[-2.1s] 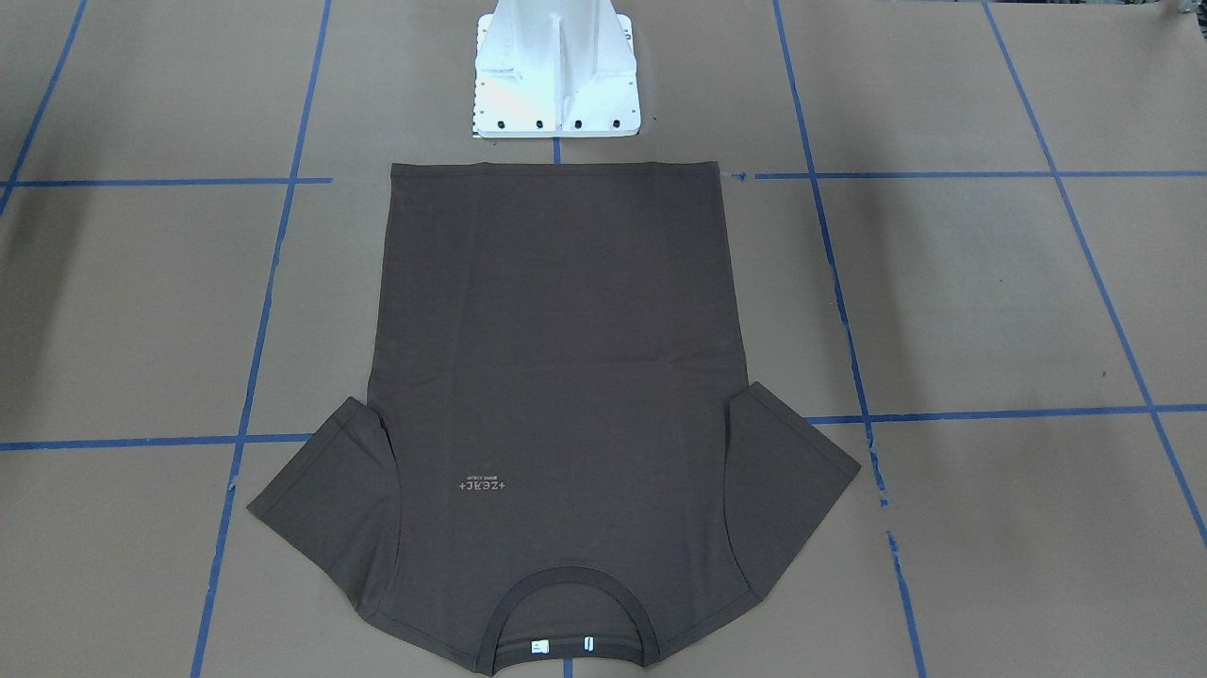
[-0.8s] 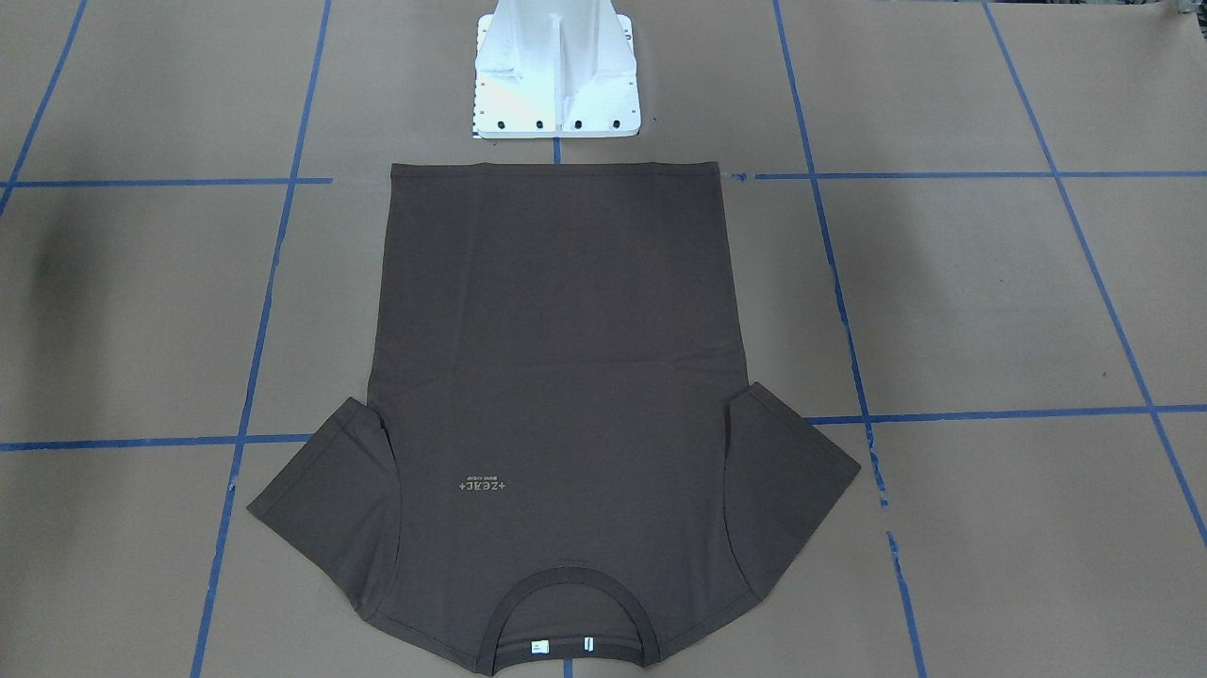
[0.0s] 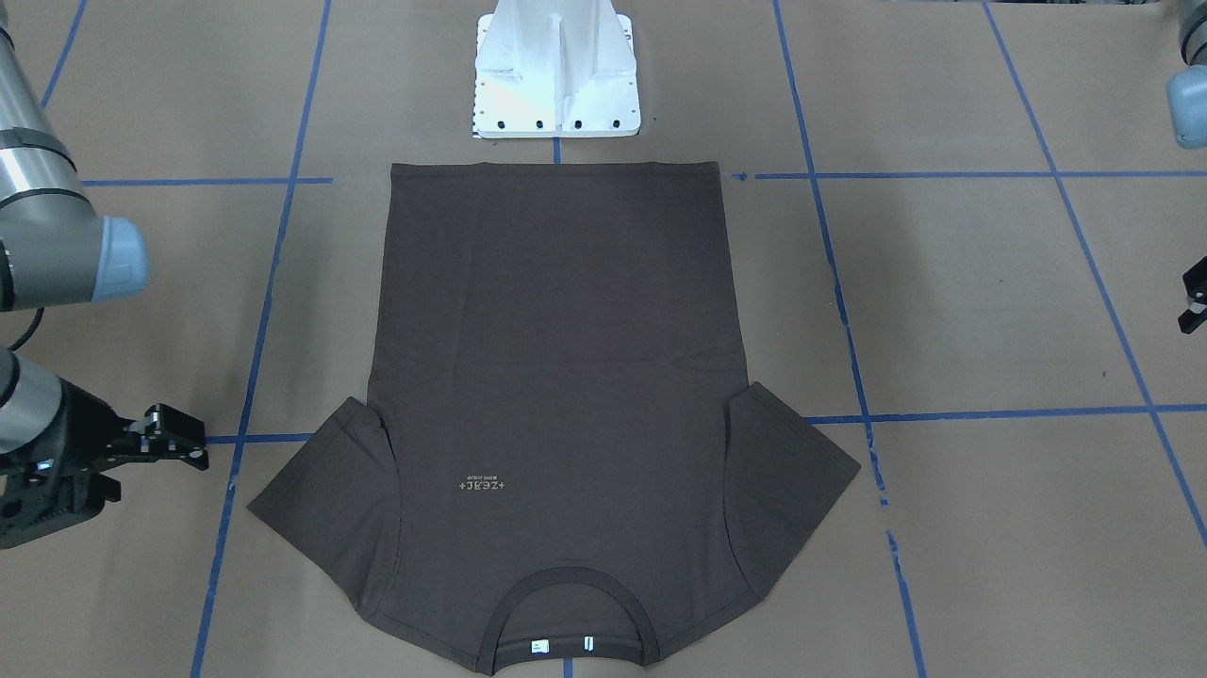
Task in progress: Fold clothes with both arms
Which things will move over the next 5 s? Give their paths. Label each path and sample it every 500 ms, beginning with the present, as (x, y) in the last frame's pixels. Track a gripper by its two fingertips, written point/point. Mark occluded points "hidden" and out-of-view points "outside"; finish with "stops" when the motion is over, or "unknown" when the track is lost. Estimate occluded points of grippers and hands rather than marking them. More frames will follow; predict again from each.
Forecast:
robot's left gripper: outside/(1184, 330) outside/(1173, 331) outside/(1172, 331) outside/(1171, 331) outside/(1171, 331) outside/(1172, 332) outside/(1172, 334) outside/(1172, 336) outside/(1175, 343) outside/(1175, 350) outside/(1162, 362)
robot's right gripper: (202, 464)/(121, 494) (266, 487)/(190, 510) (288, 492)/(214, 512) (296, 500)/(222, 519) (291, 503)/(227, 519) (276, 509)/(248, 516) (278, 517)/(276, 517) (338, 513)/(336, 513) (455, 490)/(453, 491) (497, 498)/(494, 498) (511, 496)/(455, 508)

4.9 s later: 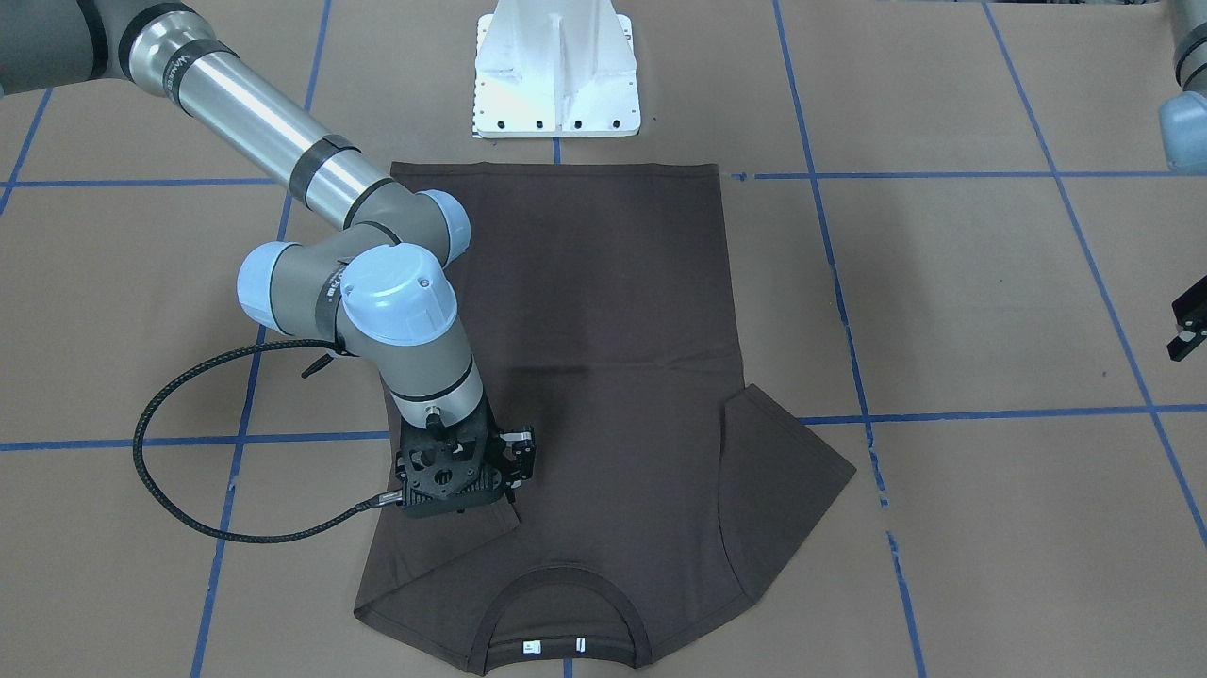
robot's left gripper: outside/(1172, 357) (1134, 410)/(1049, 392) (971, 421)/(899, 418) (901, 459)/(834, 464) (886, 471)/(823, 476) (872, 467)/(815, 471) (870, 469)/(819, 473) (863, 472)/(823, 475) (849, 475)/(830, 477) (833, 477)/(831, 477) (782, 472)/(780, 472)
robot's right gripper: (508, 498)/(469, 507) (466, 469)/(385, 479) (335, 415)/(247, 420) (263, 380)/(171, 392) stops

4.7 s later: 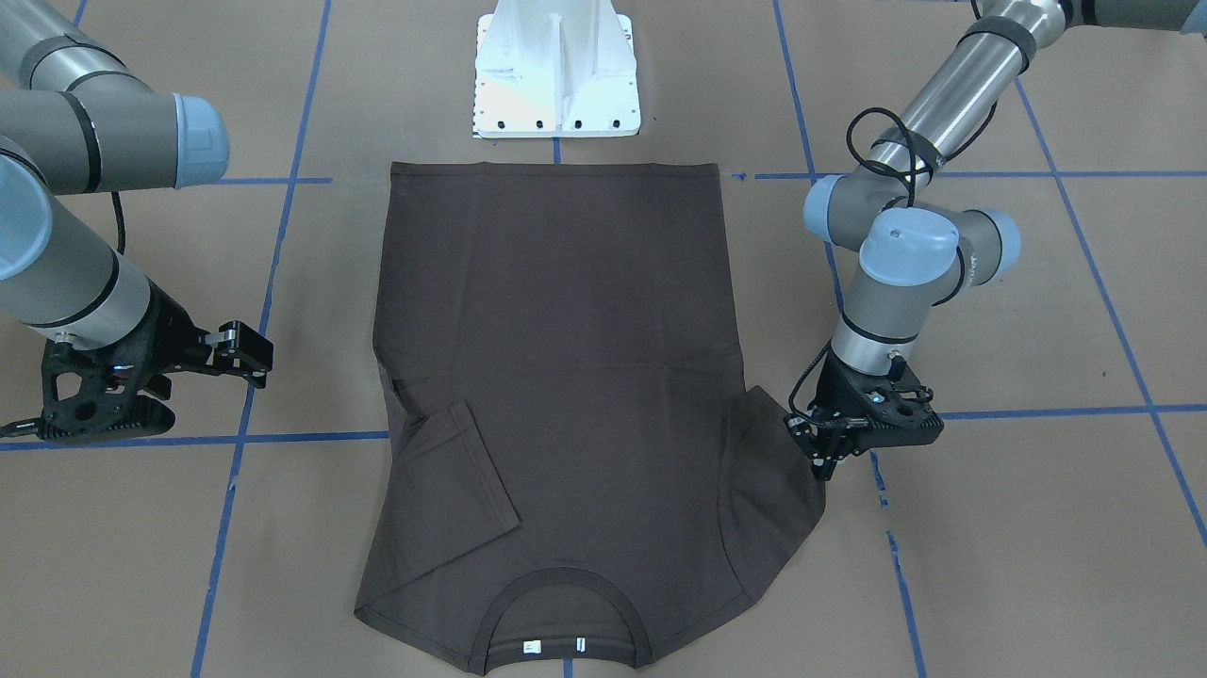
robot's left gripper: (818, 476)/(816, 476) (719, 472)/(717, 472) (639, 486)/(637, 487) (648, 480)/(603, 488) (700, 398)/(631, 401) (774, 290)/(704, 283) (791, 258)/(721, 251) (788, 256)/(718, 248) (785, 255)/(715, 247) stops
robot's right gripper: (261, 381)/(173, 392) (259, 380)/(171, 390) (256, 380)/(169, 390) (257, 379)/(170, 389) (298, 322)/(217, 327) (378, 230)/(315, 233) (398, 170)/(340, 172) (433, 153)/(376, 153) (438, 158)/(381, 156) (429, 172)/(371, 169) (429, 177)/(373, 174)

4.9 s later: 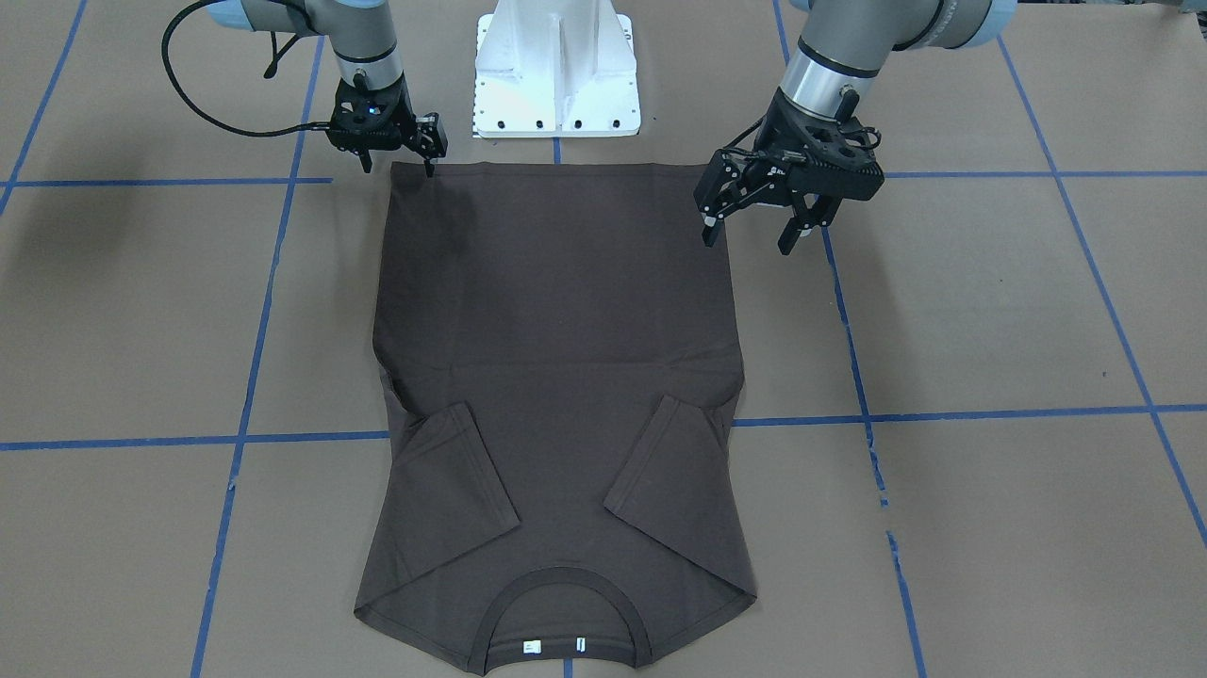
robot's left gripper: (779, 253)/(709, 244) (777, 251)/(707, 242) (776, 250)/(706, 240) (775, 249)/(705, 239) (762, 241)/(694, 233) (710, 197)/(653, 201) (719, 175)/(670, 188) (734, 169)/(687, 186) stops
robot's right gripper: (429, 176)/(372, 173) (428, 176)/(379, 173) (413, 177)/(395, 176) (404, 176)/(403, 176) (408, 170)/(407, 170) (407, 175)/(407, 175) stops

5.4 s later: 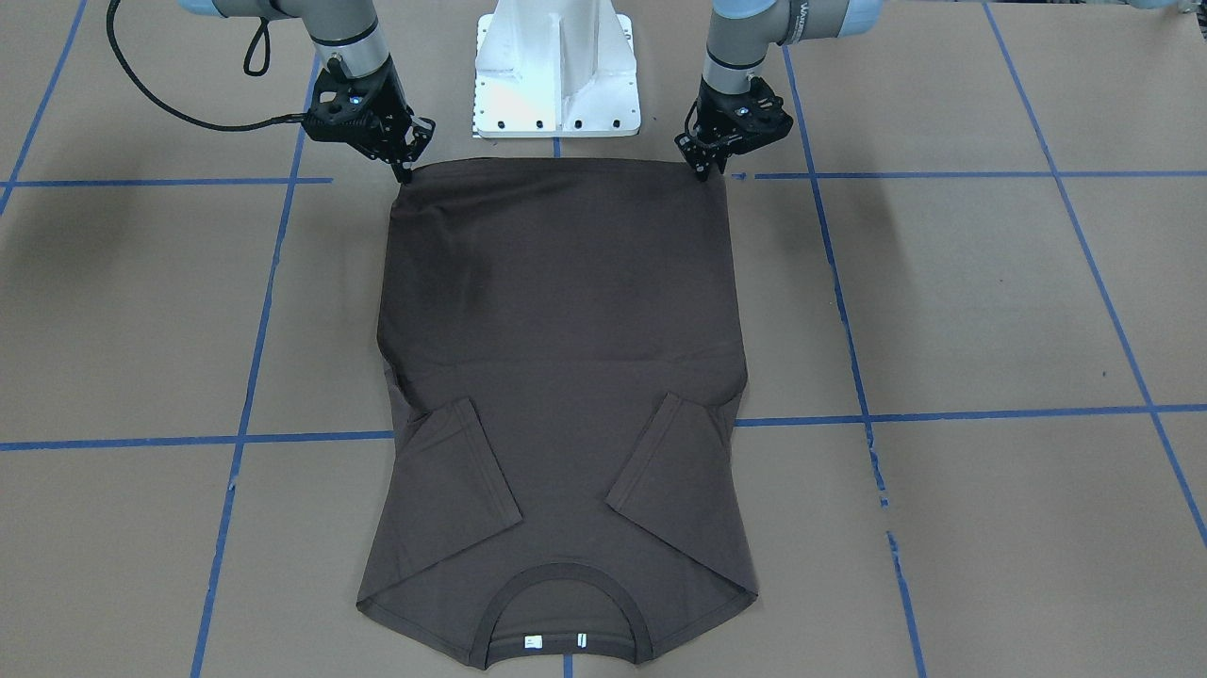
dark brown T-shirt: (560, 414) (562, 404) (564, 391) (555, 334) (553, 307) (553, 302) (553, 317) (554, 377) (554, 394) stops
robot's left gripper: (714, 174)/(704, 178) (706, 171)/(703, 172) (710, 144)/(707, 145) (708, 110)/(705, 111) (694, 61)/(692, 61) (688, 79)/(686, 79) (707, 161)/(704, 162) (745, 281)/(742, 282) (768, 362)/(765, 363) (757, 393)/(754, 394) (748, 420)/(745, 421)
robot's right gripper: (406, 182)/(405, 182) (404, 181)/(404, 181) (394, 158)/(393, 158) (371, 99)/(370, 99) (373, 68)/(372, 68) (382, 102)/(381, 102) (375, 194)/(374, 194) (356, 316)/(355, 316) (341, 408)/(340, 408) (349, 440)/(348, 440) (352, 443)/(351, 443)

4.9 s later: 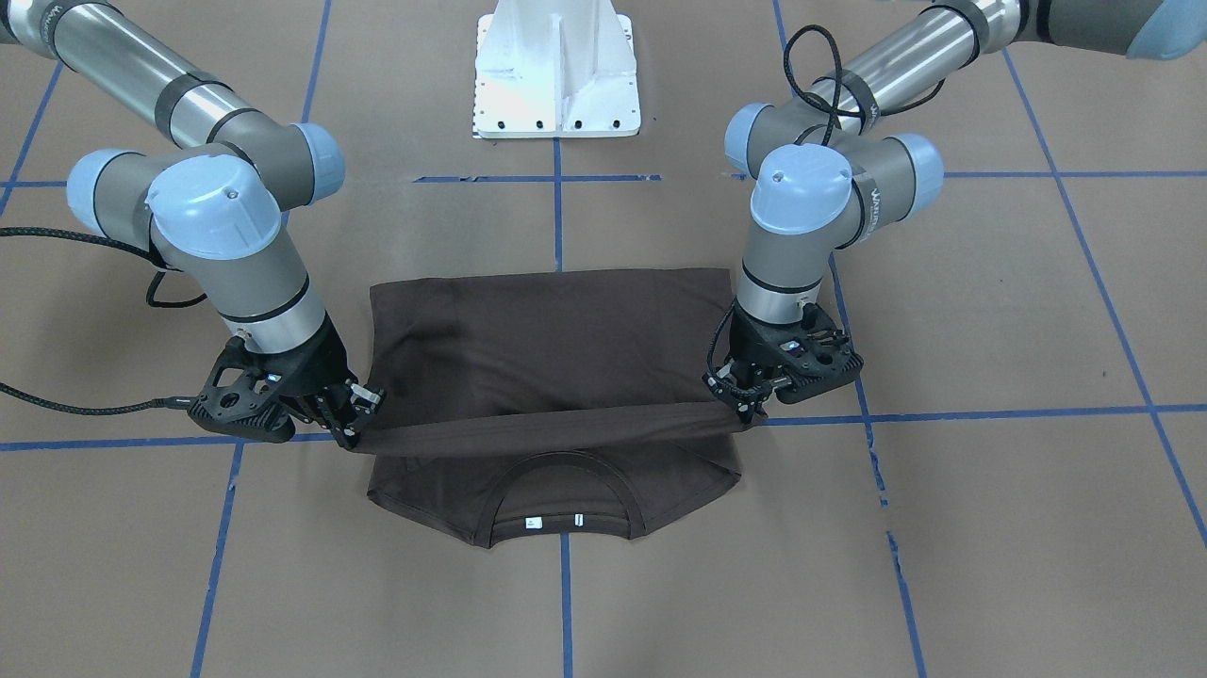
robot's left gripper: (747, 417)/(744, 418) (760, 432)/(757, 433) (759, 448)/(756, 449) (756, 451)/(753, 452) (756, 451)/(753, 452) (760, 449)/(749, 453) (783, 434)/(721, 457) (776, 424)/(712, 446) (767, 407)/(700, 428) (761, 402)/(694, 422) (759, 400)/(692, 419)
robot's right gripper: (352, 443)/(351, 443) (352, 444)/(351, 444) (354, 461)/(353, 461) (344, 473)/(343, 473) (351, 477)/(350, 477) (365, 467)/(363, 467) (387, 461)/(341, 453) (399, 356)/(333, 352) (421, 304)/(360, 303) (418, 306)/(374, 305) (399, 306)/(396, 306)

